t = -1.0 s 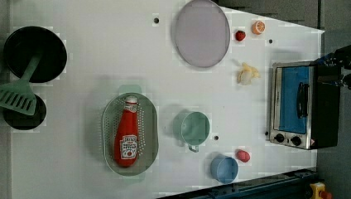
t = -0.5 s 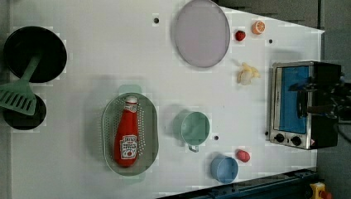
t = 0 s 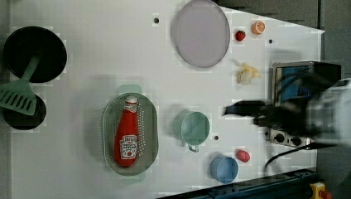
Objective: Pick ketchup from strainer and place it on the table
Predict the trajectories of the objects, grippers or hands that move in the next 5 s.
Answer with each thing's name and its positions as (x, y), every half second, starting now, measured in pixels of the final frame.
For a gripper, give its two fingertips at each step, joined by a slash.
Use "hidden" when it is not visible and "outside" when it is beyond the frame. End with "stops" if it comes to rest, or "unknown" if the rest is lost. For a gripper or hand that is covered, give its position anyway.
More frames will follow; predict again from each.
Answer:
red ketchup bottle: (127, 135) (127, 135) (127, 135) (128, 135) (129, 135) (129, 133) (147, 129) (185, 112) (245, 81) (270, 89) (246, 98)
black robot gripper: (223, 113)/(227, 109) (151, 149)/(153, 147) (127, 144)/(133, 147) (124, 142)/(133, 144) (120, 140)/(133, 141) (120, 137)/(133, 138) (136, 136)/(147, 137) (175, 114)/(184, 116) (237, 83)/(246, 89) (262, 88)/(273, 95) (240, 98)/(248, 105)

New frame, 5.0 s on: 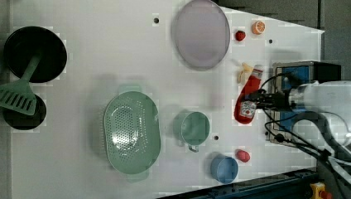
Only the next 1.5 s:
red ketchup bottle: (248, 97) (228, 106) stops
black robot gripper: (241, 98)/(250, 104) (224, 104)/(234, 114) (254, 87)/(269, 101) (306, 66)/(320, 89)

